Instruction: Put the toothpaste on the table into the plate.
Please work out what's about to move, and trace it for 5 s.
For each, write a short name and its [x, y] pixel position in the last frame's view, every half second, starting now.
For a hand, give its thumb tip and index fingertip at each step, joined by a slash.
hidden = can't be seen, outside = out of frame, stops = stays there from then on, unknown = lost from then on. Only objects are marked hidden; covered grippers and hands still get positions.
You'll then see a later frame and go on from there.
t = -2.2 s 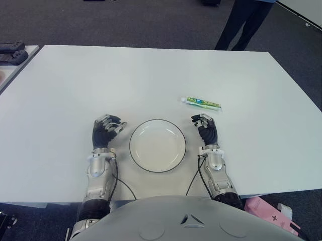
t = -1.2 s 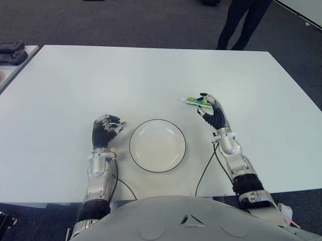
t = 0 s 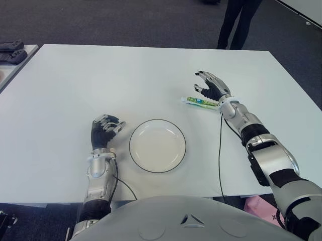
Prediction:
green toothpaste tube: [201, 103] [201, 103] [201, 103] [201, 103] [202, 105] [203, 105] [204, 105] [205, 104] [208, 104] stops
left robot hand: [124, 123]/[119, 125] [124, 123]/[118, 125] [124, 124]/[118, 126] [123, 125]/[117, 127] [123, 126]/[117, 129] [122, 130]/[114, 132] [120, 133]/[112, 136] stops
right robot hand: [195, 85]/[196, 74] [191, 93]/[191, 82] [188, 99]/[187, 89] [187, 104]/[186, 95] [188, 107]/[186, 98] [188, 108]/[187, 99] [188, 109]/[188, 99] [191, 108]/[191, 98] [196, 107]/[195, 99] stops

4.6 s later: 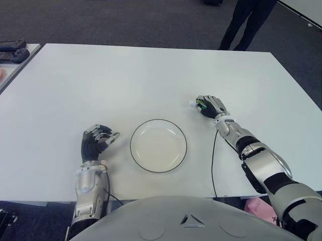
green toothpaste tube: [208, 105] [208, 106] [206, 102] [200, 93] [190, 96] [174, 110] [166, 127] [164, 138] [163, 140] [164, 143] [163, 144]
right robot hand: [198, 106]/[196, 99] [197, 107]/[195, 100] [195, 102]/[193, 94] [190, 93]/[187, 83] [179, 99]/[173, 88] [164, 117]/[155, 108] [158, 138]/[147, 132] [155, 150]/[144, 145] [155, 152]/[144, 146] [154, 164]/[135, 140] [158, 167]/[135, 135]

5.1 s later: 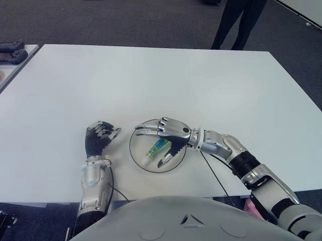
right robot hand: [158, 167]/[136, 135] [160, 148]/[149, 116] [162, 129]/[162, 96] [173, 115]/[179, 90] [191, 110]/[194, 93] [200, 112]/[199, 100] [203, 117]/[200, 108] [203, 119]/[199, 111] [203, 120]/[198, 114] [201, 123]/[197, 117] [200, 125]/[196, 119]

